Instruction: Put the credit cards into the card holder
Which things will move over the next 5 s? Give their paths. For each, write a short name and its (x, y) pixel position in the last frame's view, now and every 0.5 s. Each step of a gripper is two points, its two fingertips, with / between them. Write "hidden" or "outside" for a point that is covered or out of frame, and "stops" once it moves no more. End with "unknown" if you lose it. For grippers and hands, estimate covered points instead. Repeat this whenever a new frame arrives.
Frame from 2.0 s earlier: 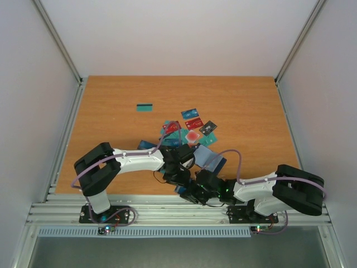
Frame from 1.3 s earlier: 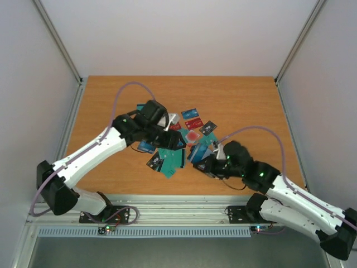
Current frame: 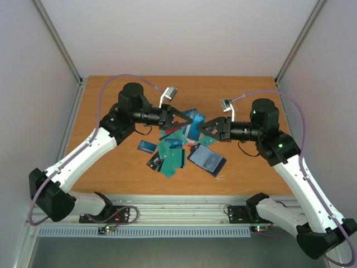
blue card with silver stripe: (194, 126) (194, 125) (206, 142) (213, 158) (209, 162) (208, 162) (206, 162) (204, 159) (204, 158) stops
robot's left gripper: (191, 121)/(191, 121) (191, 120)/(191, 120) (193, 129)/(197, 127) (199, 146)/(202, 146) (200, 148)/(202, 148) (196, 148)/(199, 149) (194, 145)/(197, 146) stops
robot's right gripper: (198, 128)/(200, 130) (197, 126)/(197, 126) (209, 141)/(209, 142) (215, 159)/(215, 160) (210, 162)/(210, 163) (208, 161)/(208, 161) (206, 161)/(206, 162) (205, 159)/(205, 159) (204, 157)/(205, 157) (204, 156)/(204, 156) (204, 154)/(204, 154)

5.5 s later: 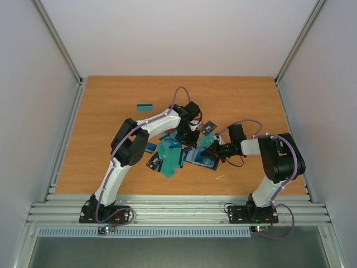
robot's left gripper: (192, 147)/(196, 147) (187, 142)/(191, 143) (185, 149)/(187, 150) (185, 150)/(187, 150) (186, 150)/(189, 151) (187, 151)/(189, 151) (188, 151)/(190, 151) (187, 147)/(192, 148) (188, 159)/(193, 160) (192, 161)/(198, 161) (191, 163)/(198, 163)
robot's right gripper: (201, 155)/(201, 155) (200, 155)/(200, 155) (198, 154)/(199, 155) (195, 153)/(197, 155) (196, 155)/(199, 157) (197, 158)/(201, 161) (196, 158)/(199, 161) (199, 160)/(205, 163) (203, 156)/(206, 157) (204, 160)/(205, 161) (203, 162)/(203, 162)

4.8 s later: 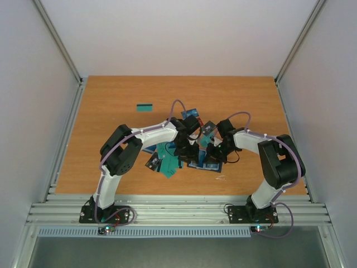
robot's left gripper: (191, 163)/(198, 163) (191, 163)/(198, 164) (193, 161)/(199, 162) (195, 160)/(199, 161) (201, 158)/(202, 158) (201, 155)/(202, 155) (201, 153)/(202, 154) (206, 155)/(212, 157) (207, 152)/(215, 153) (202, 151)/(210, 153) (205, 159)/(212, 161)
robot's right gripper: (203, 162)/(204, 162) (203, 162)/(203, 162) (203, 162)/(203, 162) (203, 162)/(203, 162) (204, 162)/(204, 162) (215, 158)/(216, 158) (220, 161)/(221, 162) (224, 163)/(226, 164) (222, 159)/(226, 162) (214, 157)/(219, 161) (216, 155)/(221, 160)

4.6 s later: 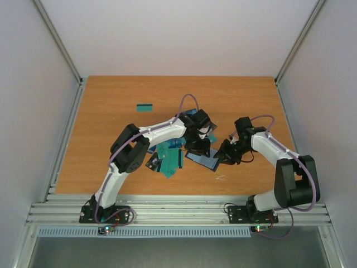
black credit card: (154, 161) (154, 161) (154, 161) (154, 161) (154, 161) (154, 161) (154, 161) (155, 162) (157, 163) (159, 165) (160, 167)
teal credit card: (163, 151) (163, 151) (163, 151) (163, 151) (163, 151) (163, 151) (163, 151) (166, 153) (168, 156) (171, 160) (172, 163)
robot's left gripper: (201, 155)/(209, 156) (206, 163)/(214, 164) (213, 164)/(220, 165) (169, 145)/(183, 148) (158, 142)/(177, 144) (153, 146)/(171, 146) (156, 149)/(171, 147) (155, 151)/(167, 149) (161, 152)/(172, 151) (168, 157)/(178, 156) (169, 155)/(181, 154)
robot's right gripper: (214, 157)/(219, 161) (216, 156)/(221, 161) (217, 154)/(223, 159) (212, 155)/(218, 161) (209, 159)/(216, 165) (208, 160)/(215, 165) (208, 159)/(215, 164) (208, 159)/(215, 164) (208, 160)/(216, 165) (208, 160)/(216, 165) (205, 158)/(212, 164)

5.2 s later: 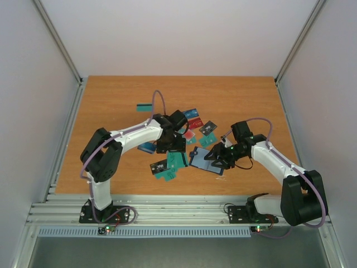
black credit card: (160, 167) (160, 167) (160, 168) (161, 171) (164, 179) stops
teal card with black stripe: (180, 159) (180, 159) (180, 160) (182, 164) (183, 165) (183, 166) (183, 165) stops
teal credit card: (172, 163) (172, 163) (173, 165) (174, 168) (177, 172) stops
teal credit card: (168, 171) (168, 172) (168, 173) (169, 176) (174, 180) stops
robot's left gripper: (166, 152)/(183, 152) (165, 157)/(181, 160) (168, 159)/(180, 163) (169, 163)/(179, 166) (170, 170)/(179, 173) (169, 169)/(179, 172) (168, 167)/(174, 168) (173, 163)/(179, 165) stops
robot's right gripper: (204, 159)/(211, 164) (205, 160)/(212, 165) (205, 161)/(212, 166) (205, 161)/(212, 166) (200, 168)/(208, 174) (192, 172)/(200, 177) (190, 173)/(198, 178) (191, 174)/(199, 179) (189, 172)/(197, 177) (183, 173)/(190, 177) (179, 173)/(185, 177)

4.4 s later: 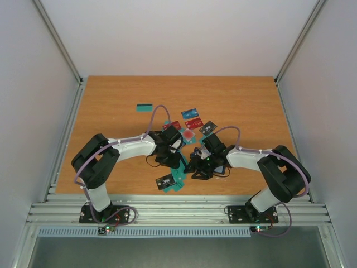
robot's left gripper: (173, 166)/(179, 167) (174, 166)/(180, 167) (175, 166)/(180, 167) (172, 164)/(178, 164) (167, 168)/(173, 170) (168, 170)/(174, 171) (170, 168)/(175, 169) (170, 169)/(176, 170) (171, 169)/(176, 170) (171, 169)/(176, 170) (166, 171)/(172, 173)
robot's right gripper: (184, 172)/(191, 177) (179, 173)/(185, 177) (179, 173)/(183, 176) (177, 173)/(182, 176) (178, 175)/(183, 179) (182, 180)/(188, 183) (183, 181)/(188, 184) (180, 183)/(186, 187) (175, 181)/(181, 184) (177, 182)/(178, 183) (175, 180)/(176, 180)

